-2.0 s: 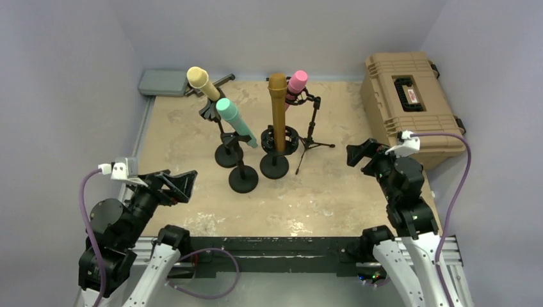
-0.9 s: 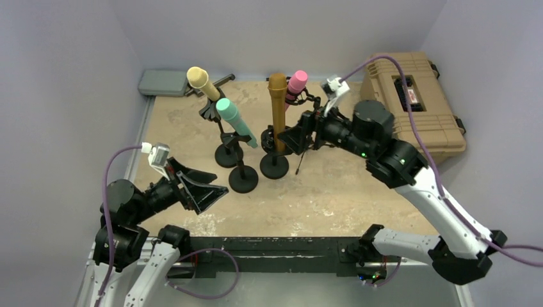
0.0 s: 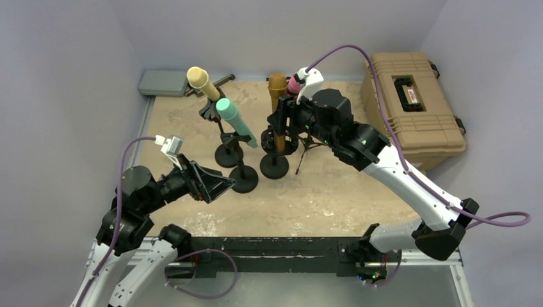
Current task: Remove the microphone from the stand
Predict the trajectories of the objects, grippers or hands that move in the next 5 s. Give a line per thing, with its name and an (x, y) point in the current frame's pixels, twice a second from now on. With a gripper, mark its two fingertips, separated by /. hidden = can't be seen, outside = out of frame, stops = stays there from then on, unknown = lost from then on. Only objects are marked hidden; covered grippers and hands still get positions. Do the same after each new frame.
gold microphone: (278, 114) (277, 113) (302, 88) (371, 119) (348, 156) (345, 170) (342, 184) stops
robot's left gripper: (222, 172)/(235, 179) (223, 174)/(235, 179) (224, 175)/(236, 179) (223, 176)/(235, 181) (218, 178)/(231, 184) (215, 179)/(229, 185) (213, 178)/(226, 186) (212, 179)/(225, 187) (211, 178)/(224, 186) (209, 180)/(222, 187) (204, 182)/(219, 187)
robot's right gripper: (269, 117)/(285, 111) (272, 114)/(281, 110) (293, 87)/(303, 84) (360, 116)/(371, 118) (344, 149)/(354, 148) (342, 164)/(350, 163) (337, 180)/(346, 180) (342, 179)/(351, 181) (341, 184)/(349, 186) (337, 178)/(351, 181) (332, 150)/(348, 152)

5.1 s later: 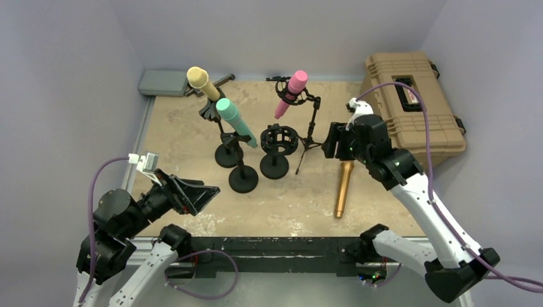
robot's left gripper: (203, 181)/(219, 187) (201, 184)/(219, 187) (202, 188)/(221, 188) (202, 185)/(220, 187) (206, 158)/(227, 168) (211, 137)/(234, 151) (213, 139)/(235, 154) (191, 139)/(217, 155) (191, 149)/(218, 164) (194, 152)/(220, 168) (193, 153)/(219, 169)
robot's right gripper: (323, 146)/(340, 145) (286, 136)/(303, 125) (230, 141)/(247, 122) (228, 130)/(244, 115) (226, 128)/(239, 116) (229, 124)/(237, 116) (225, 129)/(240, 114) (253, 126)/(278, 110) (272, 118)/(287, 113) (275, 122)/(283, 119) (275, 127)/(285, 123)

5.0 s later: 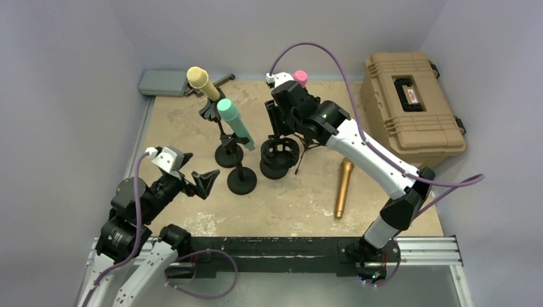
robot's right gripper: (275, 126)/(285, 122) (273, 122)/(291, 116) (277, 118)/(285, 117) (277, 121)/(282, 121) (280, 128)/(285, 127) (284, 120)/(291, 119) (284, 126)/(293, 125) (284, 127)/(292, 126) (286, 129)/(294, 127) (286, 128)/(293, 127) (287, 143)/(294, 142)

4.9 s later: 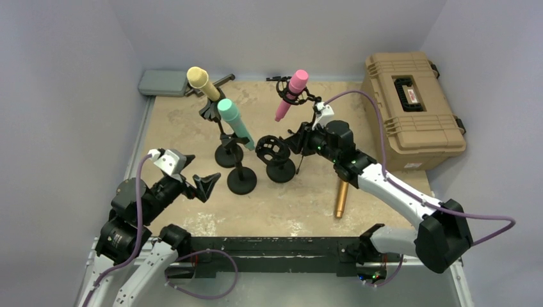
mint green microphone: (236, 124) (236, 124) (236, 124) (236, 124) (235, 124) (233, 125) (234, 120) (232, 120) (232, 121) (228, 121) (231, 106)
robot's left gripper: (195, 155)/(220, 172) (196, 156)/(220, 173) (196, 155)/(221, 171) (193, 154)/(219, 168) (186, 154)/(214, 167) (188, 151)/(215, 161) (196, 134)/(220, 142) (207, 134)/(227, 149) (213, 131)/(231, 147) (220, 132)/(231, 143) (223, 139)/(228, 145)
robot's right gripper: (287, 141)/(294, 139) (287, 144)/(295, 142) (294, 142)/(312, 137) (258, 139)/(275, 126) (235, 136)/(251, 122) (226, 126)/(237, 118) (227, 123)/(235, 116) (226, 123)/(233, 115) stops

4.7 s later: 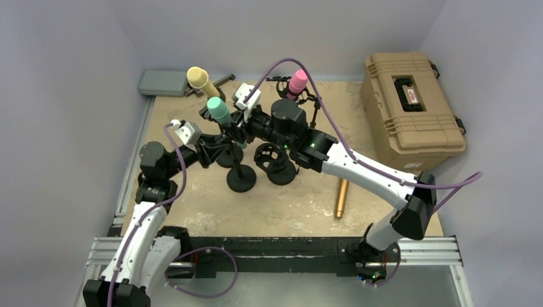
mint green microphone: (227, 121) (233, 98) (268, 94) (326, 145) (322, 177) (326, 182) (329, 185) stops
robot's left gripper: (225, 138)/(228, 142) (224, 138)/(229, 145) (223, 138)/(230, 145) (213, 132)/(231, 149) (195, 131)/(220, 145) (187, 133)/(213, 143) (190, 134)/(215, 146) (192, 134)/(218, 149) (190, 147)/(213, 149) (211, 152)/(223, 142) (215, 147)/(224, 136)
robot's right gripper: (223, 124)/(228, 116) (225, 118)/(232, 111) (259, 77)/(269, 71) (327, 145)/(336, 142) (313, 175)/(322, 175) (323, 173)/(330, 174) (326, 177)/(333, 179) (324, 173)/(335, 175) (321, 163)/(336, 165) (312, 156)/(327, 156) (307, 159)/(318, 158)

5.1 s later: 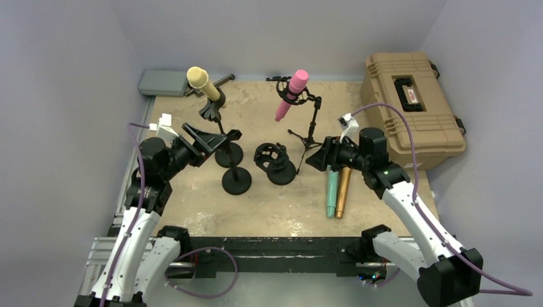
robot's left gripper: (216, 146)/(224, 136) (216, 146)/(224, 140) (220, 158)/(228, 152) (212, 162)/(226, 154) (193, 152)/(214, 147) (190, 131)/(213, 127) (174, 148)/(199, 143) (171, 158)/(197, 154) (178, 138)/(205, 135) (193, 123)/(219, 127) (200, 110)/(223, 118)
robot's right gripper: (306, 160)/(317, 158) (293, 165)/(303, 160) (291, 160)/(302, 155) (290, 154)/(303, 149) (290, 147)/(302, 142) (263, 122)/(276, 114) (209, 108)/(224, 91) (201, 93)/(217, 77) (196, 86)/(207, 76) stops

